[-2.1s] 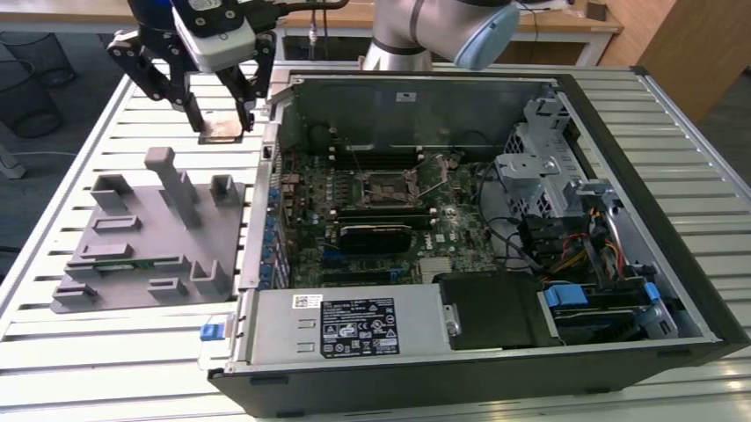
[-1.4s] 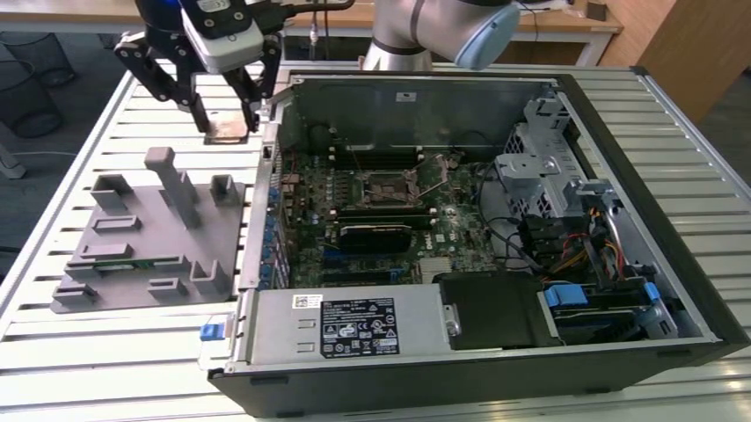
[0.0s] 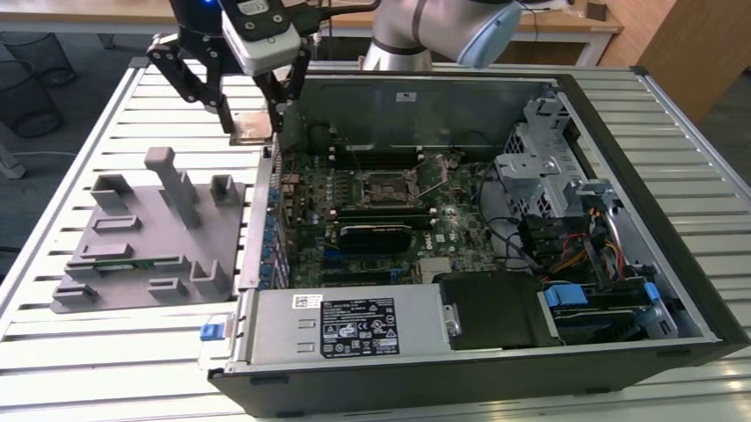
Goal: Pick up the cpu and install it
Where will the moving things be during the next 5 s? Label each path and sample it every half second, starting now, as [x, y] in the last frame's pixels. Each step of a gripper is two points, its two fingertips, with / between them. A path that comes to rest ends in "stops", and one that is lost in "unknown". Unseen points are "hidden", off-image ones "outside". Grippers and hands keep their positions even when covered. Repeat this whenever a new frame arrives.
square silver CPU: [251, 129] [260, 129] [270, 129] [279, 128] [287, 127] [294, 127] [306, 126] [318, 125] [327, 124] [335, 122] [343, 120]
gripper: [275, 137]/[235, 138] [285, 137]/[246, 138] [294, 136]/[255, 138] [303, 136]/[264, 137] [310, 135]/[271, 136] [317, 135]/[278, 136] [328, 134]/[289, 136] [339, 133]/[301, 135] [348, 132]/[311, 133] [355, 129]/[317, 130] [363, 125]/[326, 127]

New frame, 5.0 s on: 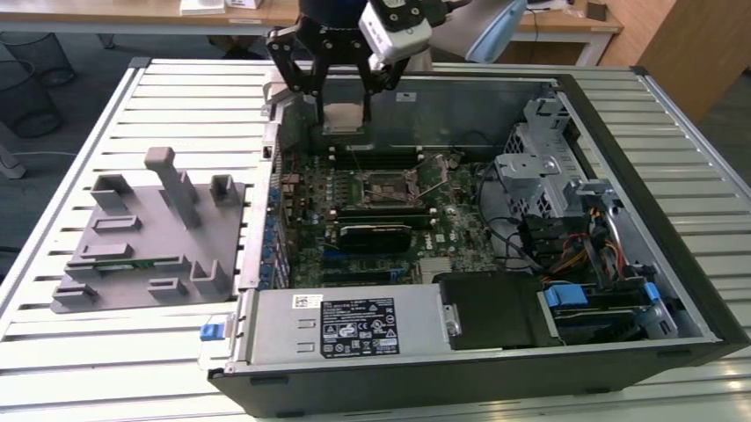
square silver CPU: [343, 120] [352, 117] [360, 116] [367, 115] [370, 115] [373, 115] [375, 116] stops
gripper: [363, 125]/[326, 127] [371, 123]/[335, 125] [379, 122]/[342, 124] [385, 122]/[349, 123] [390, 121]/[354, 123] [394, 121]/[358, 122] [397, 121]/[361, 122] stops

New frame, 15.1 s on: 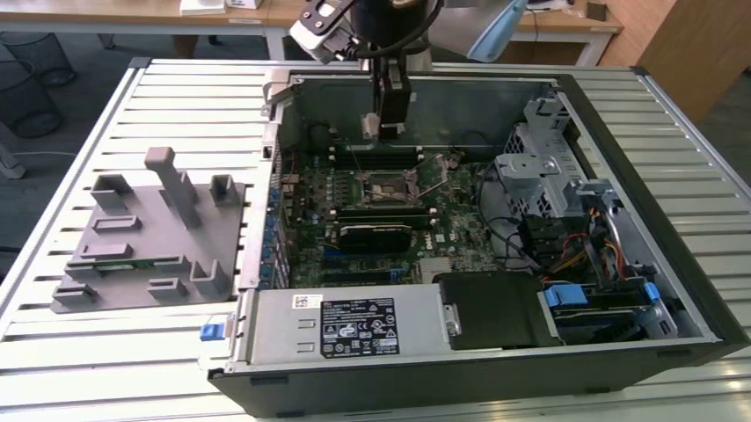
square silver CPU: [381, 125] [381, 127] [382, 131] [383, 136] [383, 139] [384, 142] [385, 144] [386, 147] [386, 150] stops
gripper: [387, 145]/[382, 122] [386, 144]/[382, 123] [386, 149]/[382, 127] [387, 154]/[381, 132] [387, 158]/[382, 136] [387, 160]/[382, 139] [388, 163]/[383, 141] [391, 165]/[385, 144] [391, 167]/[386, 146] [392, 171]/[387, 150] [392, 173]/[387, 152]

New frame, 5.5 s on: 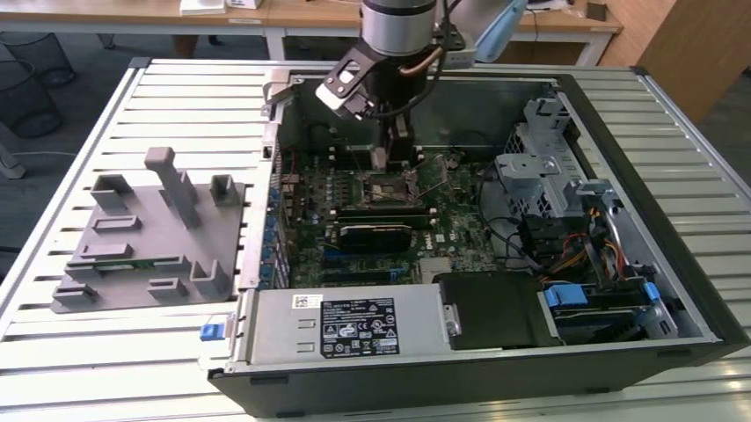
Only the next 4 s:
square silver CPU: [387, 158] [387, 160] [387, 163] [387, 165] [387, 168] [387, 171] [387, 176] stops
gripper: [392, 175]/[387, 155] [393, 178]/[388, 157] [392, 181]/[388, 160] [392, 183]/[388, 163] [392, 186]/[388, 165] [392, 188]/[388, 167] [391, 193]/[387, 172] stops

